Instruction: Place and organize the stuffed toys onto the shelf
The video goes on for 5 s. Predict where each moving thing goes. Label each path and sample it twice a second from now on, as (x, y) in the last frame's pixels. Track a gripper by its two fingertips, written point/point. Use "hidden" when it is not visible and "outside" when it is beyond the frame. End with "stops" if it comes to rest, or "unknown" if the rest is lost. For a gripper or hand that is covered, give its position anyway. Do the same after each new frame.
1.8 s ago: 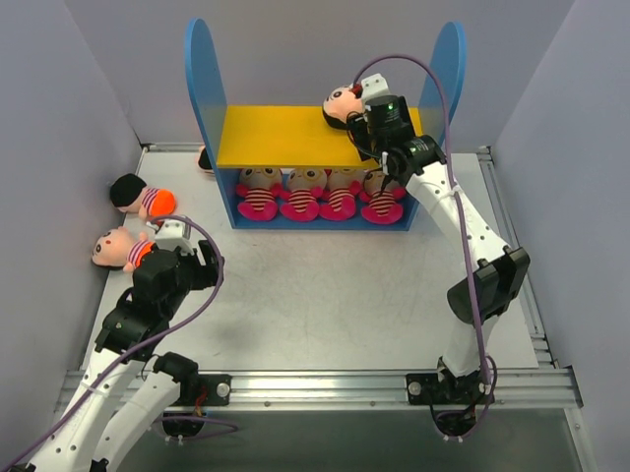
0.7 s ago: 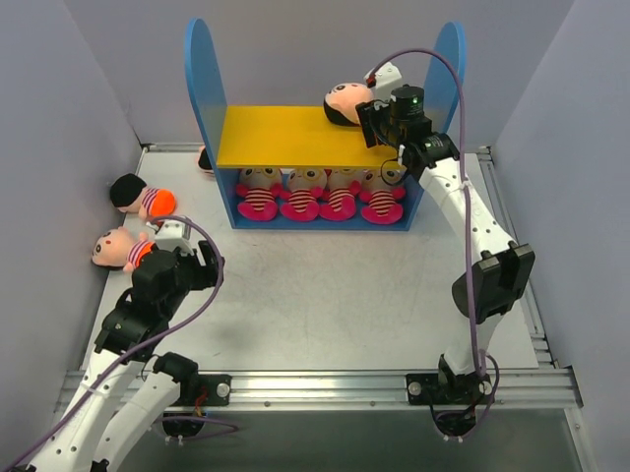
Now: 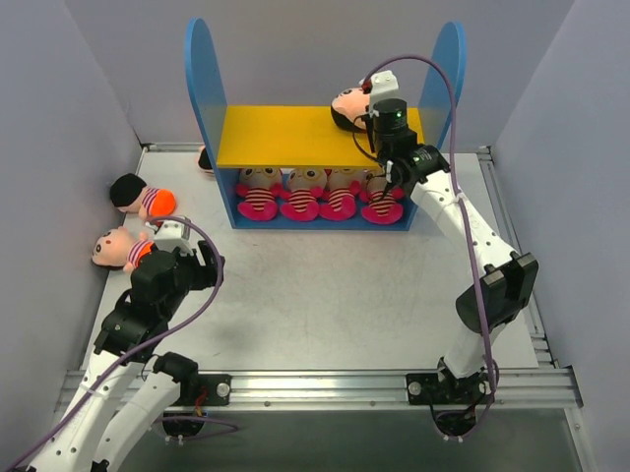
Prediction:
boy doll with orange shorts: (364, 116) (397, 120) (395, 118) (384, 122) (384, 122) (384, 122) (388, 121) (393, 120) (399, 120) stops
robot's right gripper: (382, 130)/(386, 129) (400, 144)/(404, 144) (394, 143)/(400, 144) (368, 141)/(388, 143) (399, 120)/(422, 120) (385, 129)/(402, 126) (389, 130)/(392, 129) (396, 133)/(399, 133) (402, 133)/(405, 133) (400, 132)/(410, 132) (387, 132)/(414, 130)

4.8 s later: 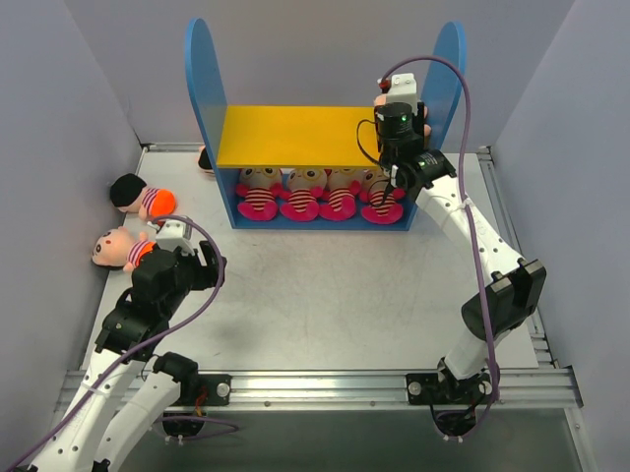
boy doll with orange shorts: (126, 251) (126, 251) (126, 251) (126, 251) (126, 251) (126, 251) (126, 251) (126, 251) (138, 247) (168, 245) (204, 257)
robot's left gripper: (197, 258)/(224, 258) (197, 258)/(224, 258) (195, 258)/(223, 258) (182, 261)/(209, 254) (147, 267)/(166, 246) (115, 275)/(125, 248) (104, 266)/(118, 239) (107, 260)/(117, 241) (119, 249)/(119, 249) (145, 235)/(145, 235) (195, 254)/(195, 254)
robot's right gripper: (395, 133)/(412, 131) (385, 128)/(418, 125) (395, 135)/(438, 132) (433, 178)/(482, 179) (419, 215)/(464, 214) (409, 224)/(452, 219) (398, 227)/(439, 219) (389, 229)/(430, 220) (387, 231)/(427, 220) (344, 252)/(374, 234) (278, 301)/(301, 275)

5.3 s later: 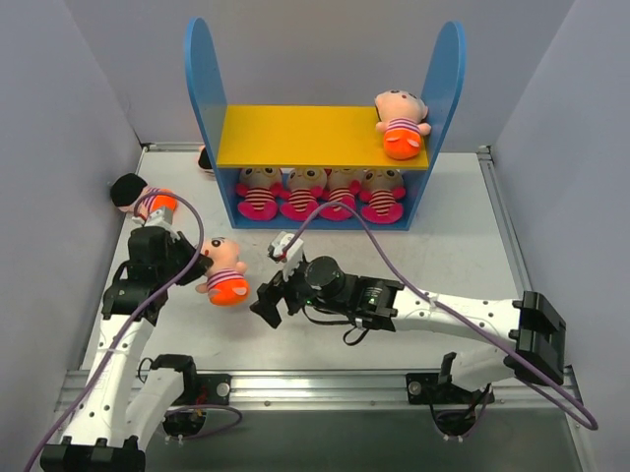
boy doll with orange shorts: (223, 269) (231, 274) (233, 271) (234, 267) (237, 265) (260, 246) (307, 183) (338, 130) (344, 121) (348, 121) (351, 121)
robot's left gripper: (210, 261)/(210, 261) (223, 264)/(223, 264) (221, 257)/(221, 257) (223, 255)/(223, 255) (222, 256)/(227, 254) (198, 234)/(227, 226) (166, 255)/(202, 247) (171, 264)/(207, 259) stops
robot's right gripper: (251, 307)/(274, 278) (233, 311)/(251, 275) (231, 299)/(259, 275) (230, 294)/(259, 277) (245, 286)/(248, 284) (260, 281)/(263, 279) (307, 212)/(311, 210) (352, 143)/(356, 141) (348, 138)/(352, 137) (352, 138)/(358, 137) (350, 138)/(363, 134)

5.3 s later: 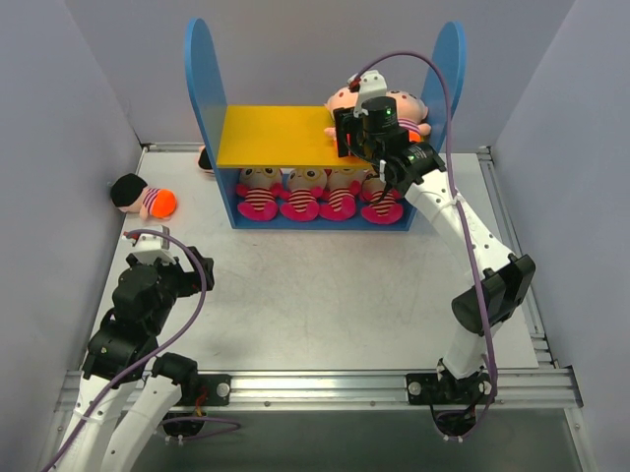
boy doll with orange shorts: (142, 198) (142, 198) (142, 198) (142, 198) (142, 198) (142, 198) (142, 198) (149, 207) (165, 229) (198, 234) (236, 223)
robot's left gripper: (175, 262)/(210, 259) (175, 262)/(210, 259) (175, 262)/(210, 259) (174, 263)/(208, 256) (159, 247)/(187, 228) (144, 204)/(167, 183) (146, 202)/(165, 187) (153, 209)/(153, 209) (163, 243)/(163, 243) (197, 247)/(197, 247) (240, 237)/(240, 237)
robot's right gripper: (343, 138)/(368, 132) (346, 125)/(379, 118) (374, 133)/(418, 126) (405, 184)/(451, 179) (409, 212)/(452, 207) (407, 221)/(449, 218) (398, 222)/(439, 219) (395, 223)/(436, 219) (379, 233)/(417, 225) (330, 253)/(360, 240) (295, 253)/(315, 245)

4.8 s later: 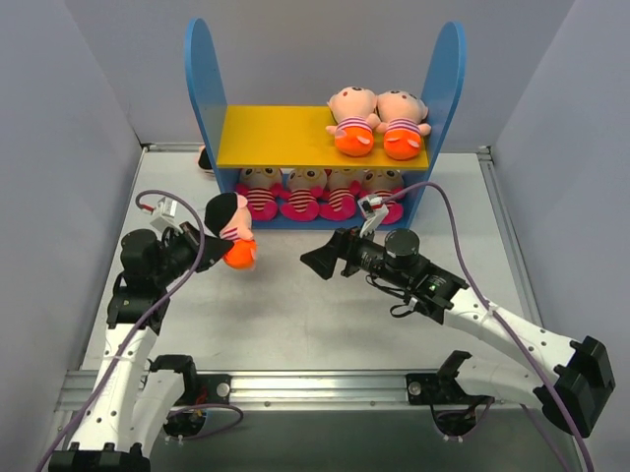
boy doll with orange shorts: (231, 228) (247, 214) (253, 216) (257, 217) (272, 210) (295, 160) (296, 133) (306, 121) stops
robot's left gripper: (231, 241)/(231, 241) (246, 230)/(246, 230) (251, 234)/(251, 234) (256, 235)/(256, 235) (251, 234)/(261, 238) (208, 234)/(235, 232) (181, 252)/(214, 246) stops
robot's right gripper: (302, 256)/(325, 247) (280, 255)/(297, 247) (270, 255)/(285, 246) (267, 250)/(276, 244) (277, 246)/(279, 244) (301, 190)/(305, 188) (297, 163)/(301, 161) (305, 151)/(309, 149) (303, 147)/(307, 145) (301, 144)/(306, 142) (287, 146)/(308, 137)

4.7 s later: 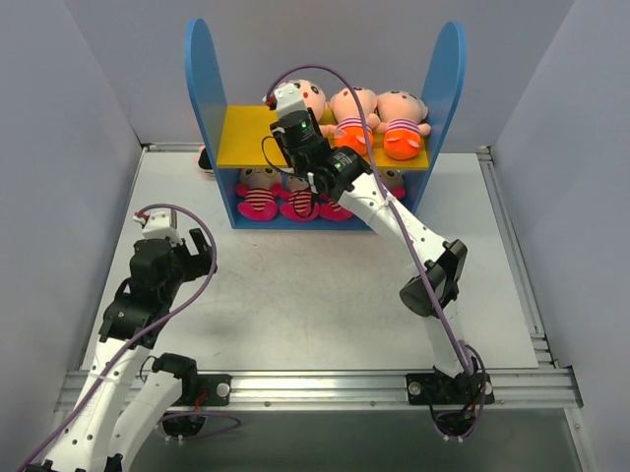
robot's right gripper: (296, 145)/(309, 139) (285, 148)/(306, 138) (290, 138)/(315, 128) (285, 138)/(307, 131) (281, 141)/(300, 136) (290, 139)/(292, 138) (289, 139)/(292, 137) (292, 138)/(295, 137) (298, 137)/(300, 135) (290, 140)/(308, 130) (287, 139)/(321, 123)

